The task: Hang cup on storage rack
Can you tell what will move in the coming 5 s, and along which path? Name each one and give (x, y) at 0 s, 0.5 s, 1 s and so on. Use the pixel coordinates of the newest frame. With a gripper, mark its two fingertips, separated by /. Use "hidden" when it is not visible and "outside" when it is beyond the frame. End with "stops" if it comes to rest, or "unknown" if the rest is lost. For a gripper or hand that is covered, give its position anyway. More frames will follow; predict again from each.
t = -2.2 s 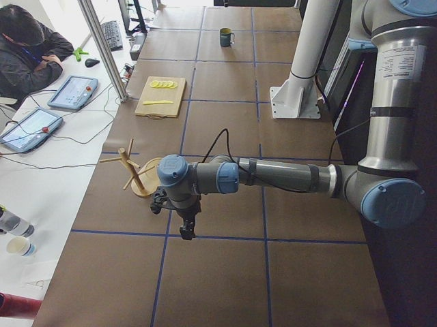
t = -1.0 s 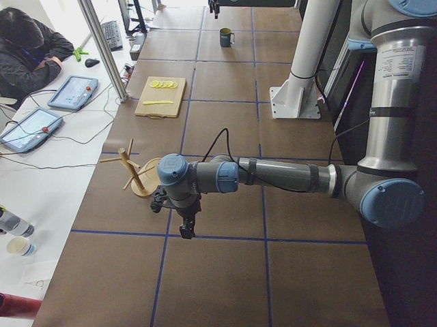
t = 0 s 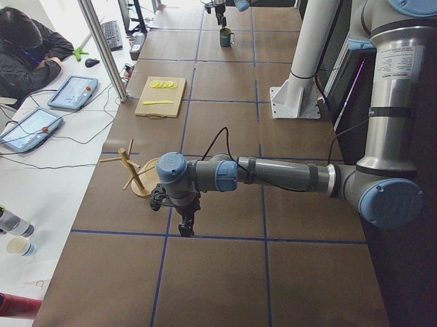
dark teal cup: (226, 37) (225, 37) (225, 37) (224, 36) (221, 49) (218, 64) (216, 83) (217, 92) (218, 95) stops
robot's right gripper: (223, 31)/(219, 26) (224, 36)/(220, 31) (223, 37)/(222, 35) (222, 34)/(222, 34) (220, 41)/(220, 41) (218, 59)/(218, 58) (218, 79)/(218, 78) (221, 90)/(222, 89) (219, 92)/(223, 87) (213, 80)/(219, 73) (209, 53)/(211, 46)

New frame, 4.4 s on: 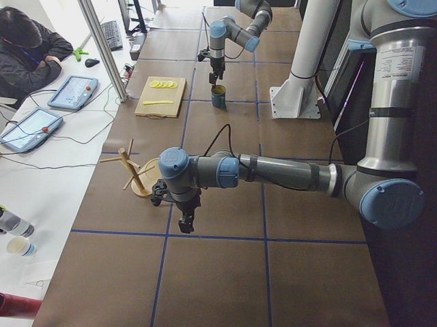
robot's left gripper: (191, 230)/(198, 207) (191, 230)/(198, 207) (191, 229)/(198, 207) (191, 228)/(197, 206) (183, 219)/(191, 197) (176, 207)/(187, 187) (179, 177)/(194, 161) (192, 147)/(207, 136) (205, 119)/(219, 112) (217, 108)/(230, 103) (219, 105)/(232, 100)
robot's right gripper: (213, 83)/(219, 75) (209, 56)/(212, 49) (210, 28)/(209, 22) (222, 11)/(219, 5) (231, 7)/(228, 2) stops

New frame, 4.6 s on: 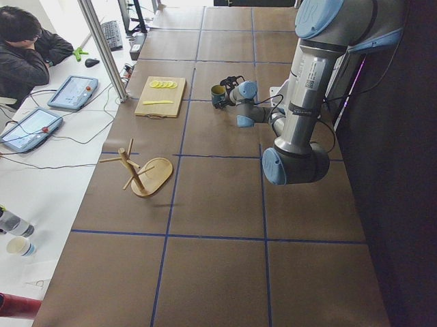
dark teal cup: (218, 97) (219, 96) (219, 95) (219, 94) (217, 89) (214, 84) (196, 84) (177, 83) (163, 85) (149, 90) (136, 110)
robot's left gripper: (217, 107)/(231, 101) (219, 104)/(232, 100) (219, 103)/(231, 98) (222, 102)/(227, 100) (222, 97)/(225, 96) (219, 90)/(220, 87) (207, 84)/(207, 80) (188, 77)/(187, 73) (169, 76)/(166, 73) (150, 88)/(146, 86) (142, 104)/(138, 102)

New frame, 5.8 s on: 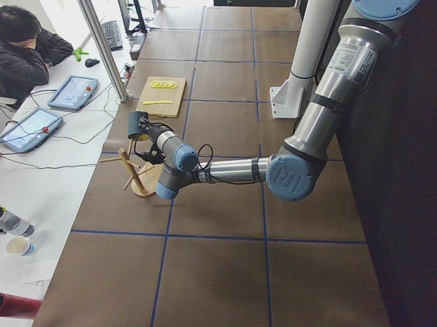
dark teal cup: (139, 126) (136, 134) (134, 141) (135, 146) (134, 147) (132, 147) (131, 147) (132, 147) (135, 148) (139, 150) (142, 151)
robot's left gripper: (146, 120)/(141, 119) (142, 128)/(138, 126) (142, 137)/(137, 135) (143, 142)/(138, 140) (148, 145)/(134, 141) (152, 142)/(133, 136) (158, 146)/(144, 131) (154, 160)/(147, 140) (137, 175)/(139, 153) (126, 192)/(136, 171) (128, 187)/(138, 166)

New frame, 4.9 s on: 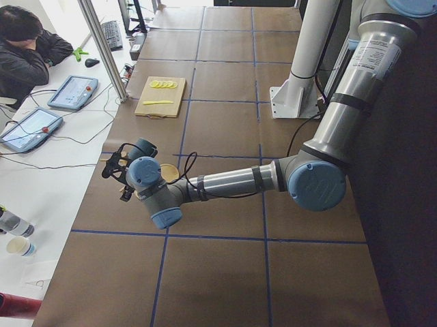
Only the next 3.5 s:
robot's left gripper: (127, 192)/(138, 171) (134, 187)/(144, 165) (141, 206)/(153, 185) (139, 223)/(152, 203) (148, 228)/(159, 206) (174, 237)/(180, 213) (187, 236)/(193, 212) (189, 236)/(194, 212)

